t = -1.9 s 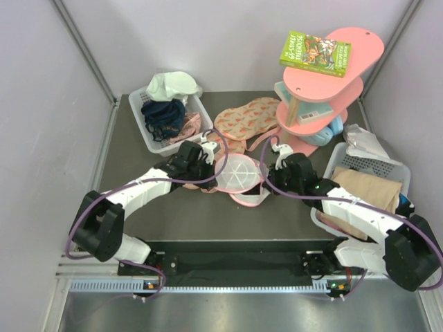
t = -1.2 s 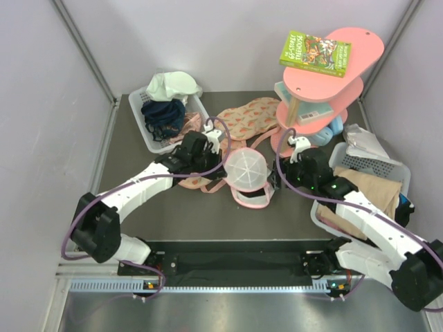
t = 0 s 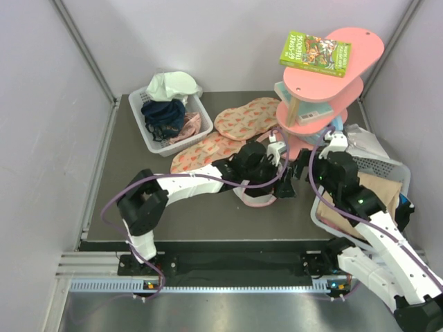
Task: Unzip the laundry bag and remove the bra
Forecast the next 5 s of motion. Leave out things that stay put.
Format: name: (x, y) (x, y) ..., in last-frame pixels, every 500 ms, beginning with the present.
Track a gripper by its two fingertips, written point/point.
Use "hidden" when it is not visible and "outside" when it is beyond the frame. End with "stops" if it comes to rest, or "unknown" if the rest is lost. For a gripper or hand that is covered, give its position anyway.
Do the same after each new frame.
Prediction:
robot's left gripper: (283, 187)/(296, 196) (288, 186)/(301, 199) (245, 165)/(265, 177) (233, 174)/(253, 184) (234, 182)/(234, 182) (231, 181)/(231, 181) (231, 180)/(231, 180) (226, 175)/(226, 175) (225, 168)/(225, 168) (231, 173)/(231, 173) (238, 174)/(238, 174)
robot's right gripper: (292, 163)/(316, 164) (299, 161)/(325, 163) (279, 167)/(300, 164) (263, 181)/(280, 177) (249, 187)/(266, 182) (237, 183)/(255, 176) (237, 184)/(252, 179) (246, 178)/(248, 178) (253, 193)/(254, 192) (256, 192)/(257, 191) (258, 178)/(259, 177)

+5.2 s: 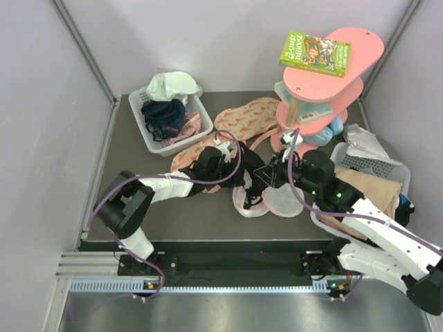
black bra: (253, 172) (255, 165) (258, 148) (250, 155) (250, 163) (247, 164) (245, 164) (221, 138) (169, 102) (164, 110) (168, 120)
robot's left gripper: (244, 182)/(244, 182) (234, 176)/(242, 177) (220, 167)/(239, 171) (223, 143)/(240, 149) (239, 142)/(252, 144) (247, 143)/(248, 143) (243, 141)/(243, 141) (213, 120)/(213, 120) (160, 77)/(160, 77) (157, 87)/(157, 87) (164, 100)/(164, 100)
robot's right gripper: (255, 170)/(256, 169) (262, 160)/(263, 160) (267, 142)/(269, 141) (255, 150)/(256, 149) (248, 158)/(249, 157) (244, 162)/(245, 161) (240, 166)/(250, 158) (245, 169)/(264, 155) (253, 169)/(274, 156) stops

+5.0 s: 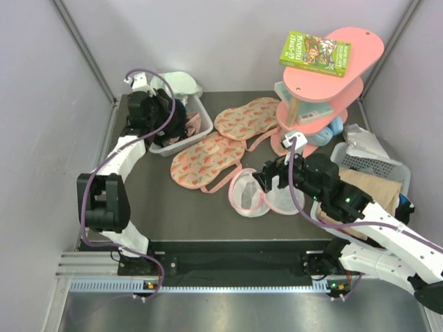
white mesh laundry bag with pink trim: (267, 194) (267, 194) (267, 194) (267, 194) (267, 193) (267, 192) (270, 186) (279, 176) (269, 178) (264, 179) (263, 180)
robot's left gripper: (165, 102)/(165, 102) (161, 118)/(180, 113) (155, 114)/(176, 108) (156, 128)/(178, 122) (157, 134)/(179, 129) (158, 135)/(179, 130) (168, 144)/(189, 141) (218, 176)/(237, 179) (232, 184)/(249, 187) (241, 184)/(258, 188) (235, 178)/(253, 182)
robot's right gripper: (253, 173)/(274, 159) (250, 174)/(271, 161) (258, 172)/(280, 163) (284, 178)/(305, 180) (293, 188)/(308, 189) (300, 189)/(300, 189) (309, 178)/(309, 178) (315, 161)/(315, 161) (292, 164)/(292, 164) (271, 155)/(273, 155) (252, 160)/(258, 160)

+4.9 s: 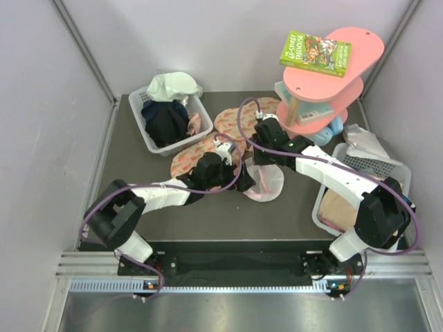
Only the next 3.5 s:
robot's left gripper: (237, 179)/(255, 183) (206, 176)/(227, 179) (194, 179)/(216, 181) (190, 176)/(213, 177) (183, 171)/(206, 170) (178, 169)/(200, 167) (155, 165)/(177, 158) (150, 163)/(173, 156)
robot's right gripper: (254, 160)/(259, 159) (238, 163)/(254, 161) (237, 158)/(257, 155) (237, 164)/(256, 160) (231, 175)/(248, 172) (230, 179)/(247, 175) (264, 167)/(284, 165) (290, 160)/(313, 161)

